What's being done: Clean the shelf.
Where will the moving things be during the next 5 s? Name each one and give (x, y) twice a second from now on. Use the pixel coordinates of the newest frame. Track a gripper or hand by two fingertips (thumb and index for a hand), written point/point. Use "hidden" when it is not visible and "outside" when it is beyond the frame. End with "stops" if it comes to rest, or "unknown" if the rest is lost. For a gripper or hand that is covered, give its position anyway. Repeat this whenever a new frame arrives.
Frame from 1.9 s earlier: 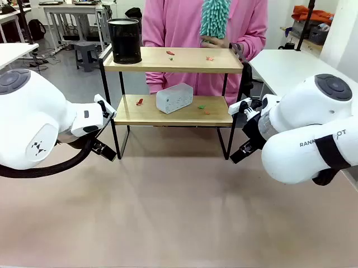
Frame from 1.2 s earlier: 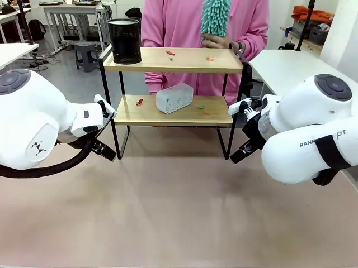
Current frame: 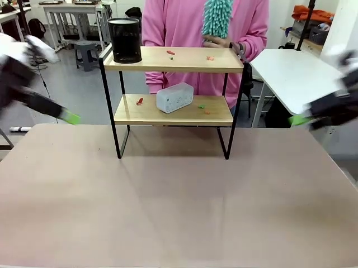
teal microfiber duster: (217, 16) (218, 16) (261, 25) (281, 79) (281, 79) (281, 78) (280, 79) (277, 79) (274, 78) stops
hand on the right: (218, 32)/(204, 36) (219, 32)/(205, 37) (255, 46)/(239, 49) (258, 63)/(255, 75) (258, 62)/(255, 75) (258, 62)/(254, 75) (257, 62)/(254, 75) (255, 62)/(251, 75) stops
robot's left gripper: (80, 126)/(68, 119) outside outside outside stops
robot's right gripper: (307, 130)/(290, 124) outside outside outside outside outside outside (302, 100)/(307, 70) (288, 99)/(291, 71) (284, 92)/(285, 79) (283, 90)/(284, 82)

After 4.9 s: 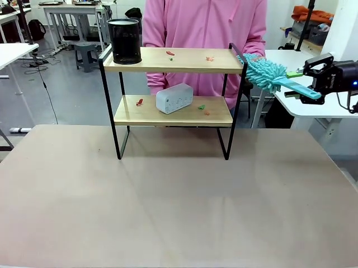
teal microfiber duster: (272, 76) (273, 77) (274, 78) (305, 83) (322, 121) (323, 131) (323, 132) (323, 132) (323, 132) (327, 114) (326, 45)
black mesh pen holder: (125, 41) (125, 41) (125, 41) (125, 41) (125, 41) (125, 41) (125, 41) (158, 18) (189, 19) (190, 24) (189, 26)
hand on the left: outside outside outside outside outside outside (144, 37)/(93, 4) (172, 12)/(144, 2) (189, 7)/(189, 12) (188, 11)/(193, 19) (186, 14)/(192, 21)
hand on the right: (252, 60)/(249, 75) (255, 68)/(249, 81) (257, 75)/(249, 87) (236, 105)/(234, 112) outside outside (229, 114)/(232, 122) (236, 121)/(239, 129) (234, 118)/(236, 127) (230, 116)/(232, 124) (230, 115)/(232, 123)
robot's right gripper: (284, 92)/(285, 79) (283, 88)/(283, 84) (283, 92)/(283, 88) (330, 98)/(331, 94) outside outside outside outside outside outside outside

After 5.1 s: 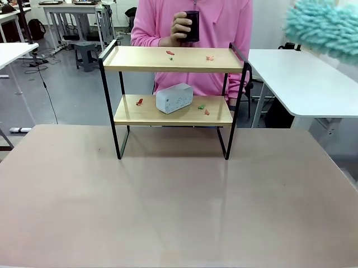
teal microfiber duster: (326, 29) (301, 33) (307, 27) (272, 32) (241, 37) (222, 43) (199, 49) (180, 50) (171, 60) (220, 63) (269, 67)
black mesh pen holder: (189, 26) (195, 26) (214, 23) (215, 22) (216, 21) (217, 22) stops
thin red paper scrap: (170, 53) (170, 53) (170, 53) (170, 53) (170, 53) (170, 53) (170, 53) (152, 54) hidden hidden hidden
small green paper scrap: (171, 59) (171, 59) (171, 59) (171, 59) (171, 59) (171, 59) (171, 59) (157, 60) (128, 175) (128, 179) (128, 183)
hand on the left: (186, 14)/(191, 22) (194, 15)/(199, 23) (213, 9)/(218, 18) (214, 8)/(218, 16) (215, 7)/(219, 15) (216, 9)/(221, 17) (217, 10)/(222, 19) stops
hand on the right: (230, 114)/(232, 123) (232, 117)/(234, 126) (237, 124)/(241, 132) (237, 124)/(241, 131) (238, 124)/(241, 131) stops
robot's right gripper: outside (330, 68)/(328, 65) (341, 62)/(339, 59) (276, 61)/(272, 59) (256, 66)/(252, 64) (239, 70)/(235, 68) (212, 74)/(208, 73) (199, 75)/(196, 74) (220, 81)/(218, 79) (259, 77)/(259, 74) (299, 59)/(300, 54)

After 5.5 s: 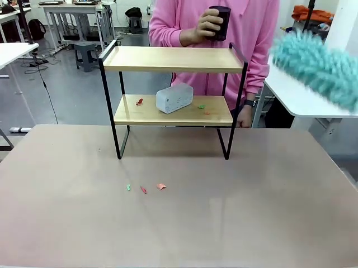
teal microfiber duster: (318, 70) (307, 140) (311, 132) (311, 132) (311, 132) (311, 132) (288, 128) (266, 124) (249, 125) (237, 121) (227, 108)
black mesh pen holder: (218, 23) (215, 17) (159, 23) (145, 34) (139, 39) stops
white rounded box: (175, 98) (175, 98) (175, 98) (175, 98) (172, 96) (186, 70) (182, 43) (177, 17) (179, 15) (184, 13) (197, 10)
hand on the left: (218, 12)/(223, 21) (215, 4)/(220, 13) (175, 18)/(148, 12) outside (182, 85)/(159, 85) (189, 64)/(178, 69) (178, 45)/(180, 40) (167, 26)/(183, 11) (169, 23)/(185, 8) (175, 20)/(191, 5) (189, 17)/(206, 3)
robot's right gripper: outside outside outside outside outside outside outside (317, 158)/(317, 156) (264, 162)/(262, 160) (254, 146)/(251, 144) (235, 130)/(232, 128)

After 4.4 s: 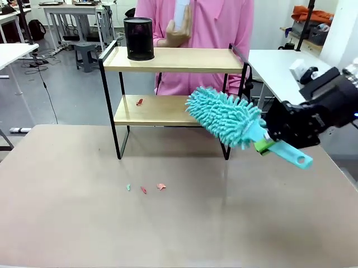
teal microfiber duster: (239, 124) (229, 110) (222, 105) (215, 109) (191, 105) (176, 105) (164, 108) (175, 107) (219, 101) (264, 96) (304, 87)
white rounded box: (181, 13) (194, 11) (202, 10) (204, 11) stops
crumpled red paper scrap: (139, 102) (139, 102) (139, 102) (139, 102) (139, 102) (135, 105) (130, 108) (127, 116) (126, 131) (126, 146) (126, 155)
crumpled green paper scrap: hidden (201, 107) (201, 107) hidden hidden hidden hidden hidden hidden hidden (126, 163)
orange paper scrap: hidden (207, 112) (207, 112) hidden hidden hidden hidden hidden hidden hidden (149, 156)
hand on the left: (172, 21)/(188, 6) (186, 17)/(203, 3) (193, 16)/(211, 3) (195, 17)/(212, 4) (195, 17)/(213, 5) stops
robot's right gripper: (259, 153)/(256, 150) (238, 130)/(235, 128) (226, 130)/(222, 128) (221, 136)/(218, 135) (198, 128)/(195, 126) (181, 128)/(178, 127) (171, 131)/(168, 130) (176, 136)/(173, 134) (218, 170)/(216, 168) (283, 164)/(284, 161) outside

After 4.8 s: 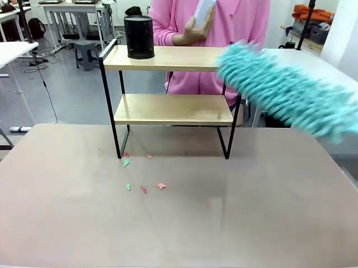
teal microfiber duster: (291, 92) (323, 79) (348, 67) (348, 65) (349, 56) (354, 10) (302, 53) (278, 96) (253, 139) (239, 157) (233, 159)
white rounded box: (205, 11) (205, 12) (205, 12) (203, 25) (192, 78) (168, 97) stops
hand on the left: (194, 17)/(214, 6) (194, 18)/(214, 7) (193, 19)/(214, 8) (192, 29)/(210, 23) (186, 72)/(190, 82) (186, 87)/(166, 89) (183, 78)/(173, 79) outside outside outside outside
hand on the right: (235, 118)/(237, 126) (235, 118)/(237, 127) (235, 119)/(237, 127) (235, 119)/(237, 127) (236, 119)/(238, 128) (236, 119)/(238, 128) (237, 121)/(239, 129) (238, 122)/(241, 130) (239, 122)/(243, 132) (239, 121)/(242, 131) (236, 118)/(239, 128)
robot's left gripper: outside outside outside outside outside outside (23, 103)/(62, 112) (42, 118)/(77, 127) (78, 108)/(104, 118) (115, 114)/(132, 129) (141, 123)/(157, 141)
robot's right gripper: outside outside outside outside outside outside outside outside outside (349, 171)/(353, 168) (322, 165)/(325, 163)

